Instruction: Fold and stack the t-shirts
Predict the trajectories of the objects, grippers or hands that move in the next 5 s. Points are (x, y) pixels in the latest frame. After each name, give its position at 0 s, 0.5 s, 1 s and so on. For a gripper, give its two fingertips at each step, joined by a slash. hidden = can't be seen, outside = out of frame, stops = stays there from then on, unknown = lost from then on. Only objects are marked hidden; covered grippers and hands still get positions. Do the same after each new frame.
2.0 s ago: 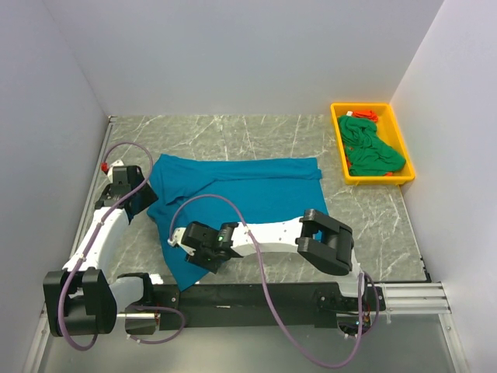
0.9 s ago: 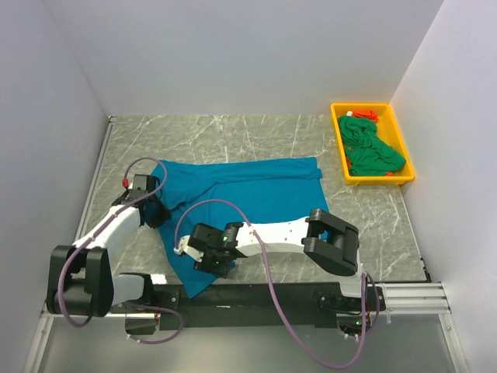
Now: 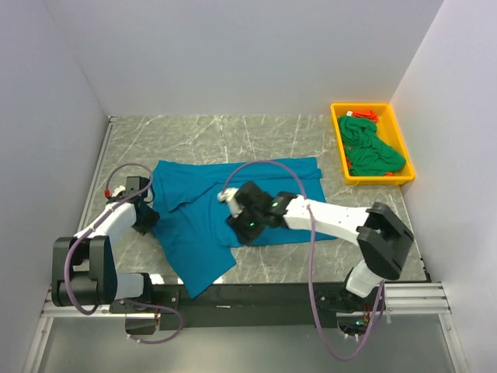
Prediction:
robot's left gripper: (147, 230)/(153, 224) (139, 228)/(148, 217) (153, 208)/(163, 195) (165, 206)/(171, 199) (164, 207)/(170, 202) (168, 202)/(169, 201) (166, 190)/(167, 190) stops
robot's right gripper: (239, 243)/(246, 235) (280, 203)/(289, 202) (302, 178)/(310, 181) (299, 180)/(307, 184) (295, 180)/(301, 183) (265, 184)/(271, 186) (213, 190)/(218, 191) (197, 193)/(203, 195) (195, 193)/(201, 196) (191, 187)/(197, 190) (189, 180)/(195, 182)

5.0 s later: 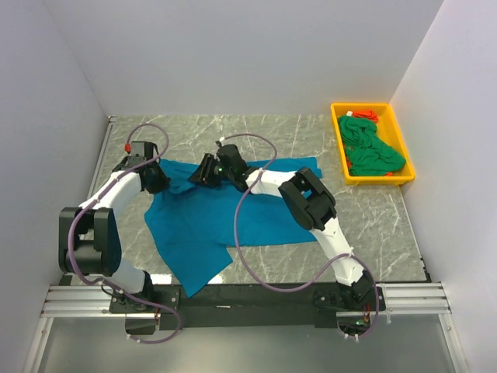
robot's left gripper: (167, 187)/(168, 187) (169, 171)/(170, 170) (169, 173)/(170, 173) (170, 173)/(171, 173) (170, 173)/(171, 173) (170, 173)/(171, 173) (166, 175)/(167, 175) (166, 191)/(167, 190) (169, 206)/(170, 205) (156, 204)/(169, 191) (161, 173)/(165, 169)
robot's right gripper: (189, 180)/(195, 182) (195, 175)/(203, 177) (201, 176)/(207, 174) (188, 181)/(195, 178) (194, 185)/(199, 182) (197, 184)/(197, 184) (199, 184)/(199, 184) (204, 192)/(204, 192) (208, 196)/(208, 196) (216, 198)/(223, 190) (284, 164)/(293, 164)

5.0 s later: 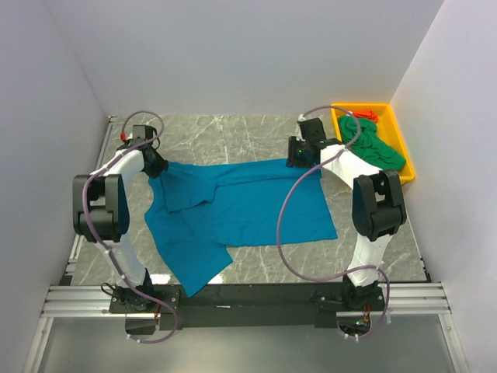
robot's left gripper: (161, 174)/(165, 170) (152, 181)/(155, 178) (142, 180)/(155, 170) (184, 165)/(199, 164) (210, 172)/(222, 176) (224, 178)/(231, 182) (221, 181)/(225, 183) stops
robot's right gripper: (286, 165)/(295, 166) (307, 172)/(314, 175) (312, 169)/(319, 173) (310, 172)/(316, 176) (310, 174)/(315, 177) (312, 174)/(312, 174) (313, 172)/(313, 172) (313, 172)/(313, 172) (313, 171)/(313, 171) stops

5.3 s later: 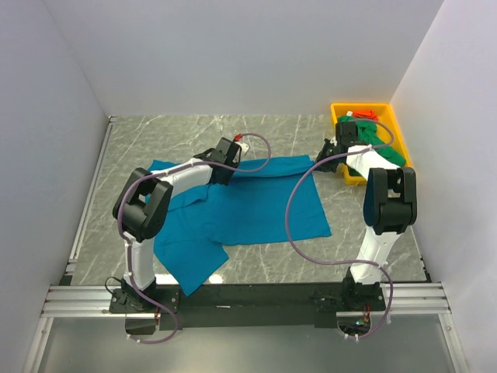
teal t-shirt: (224, 210) (224, 210) (224, 210) (224, 210) (224, 210) (224, 210) (224, 210) (223, 207) (222, 201) stops
robot's left gripper: (222, 178)/(222, 178) (222, 181)/(222, 181) (222, 186)/(222, 186) (222, 186)/(222, 186) (218, 183)/(223, 187) (211, 167)/(223, 172) (158, 171)/(169, 168) (153, 181)/(163, 176) (154, 173)/(164, 168) (154, 169)/(167, 160) (125, 170)/(143, 154)
robot's right gripper: (313, 168)/(313, 168) (315, 170)/(315, 170) (313, 177)/(313, 177) (313, 179)/(314, 179) (311, 178)/(317, 181) (311, 165)/(318, 169) (301, 163)/(306, 166) (299, 165)/(304, 169) (301, 155)/(305, 159) (302, 143)/(307, 147) (312, 135)/(323, 140)

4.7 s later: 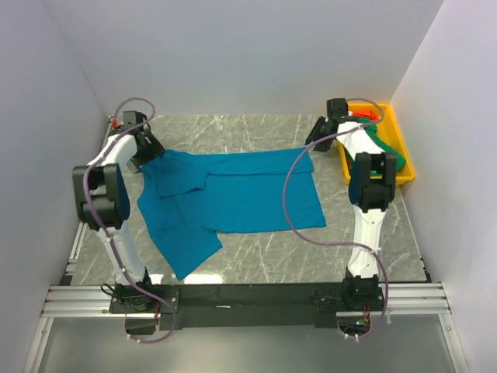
teal t-shirt: (221, 199) (221, 199) (221, 199) (221, 199) (221, 199) (221, 199) (220, 199) (220, 199) (220, 195) (221, 191) (221, 187)
robot's left gripper: (143, 170)/(161, 157) (128, 206)/(144, 191) (142, 229)/(151, 220) (148, 233)/(154, 226) (153, 230)/(153, 230) (152, 231)/(152, 231) (150, 231)/(150, 231) (149, 231)/(149, 231) (146, 229)/(146, 229) (145, 211)/(145, 211) (146, 192)/(146, 192)
robot's right gripper: (305, 144)/(313, 149) (311, 165)/(322, 170) (313, 203)/(324, 207) (315, 206)/(326, 210) (319, 213)/(330, 218) (320, 220)/(330, 224) (319, 222)/(328, 226) (322, 224)/(326, 226) (326, 228)/(326, 228) (324, 209)/(324, 209) (323, 194)/(323, 194)

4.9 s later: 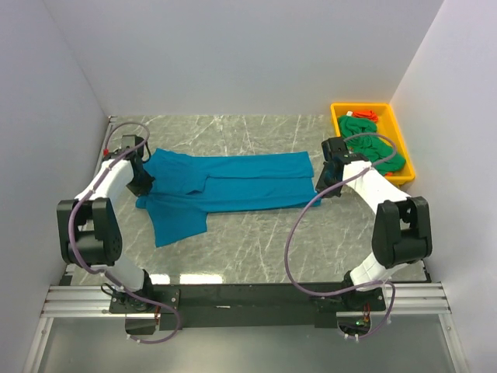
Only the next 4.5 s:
robot's left gripper: (146, 194)/(146, 194) (148, 189)/(148, 189) (148, 189)/(149, 188) (134, 189)/(149, 177) (165, 227)/(180, 219) (179, 229)/(182, 227) (180, 209)/(180, 209) (175, 170)/(175, 170) (174, 161)/(174, 161) (165, 163)/(175, 158)
robot's right gripper: (323, 196)/(323, 196) (323, 189)/(323, 189) (321, 189)/(321, 189) (316, 178)/(328, 183) (309, 196)/(322, 201) (309, 207)/(322, 211) (308, 206)/(320, 210) (309, 207)/(321, 210) (309, 206)/(321, 210) (309, 201)/(322, 204)

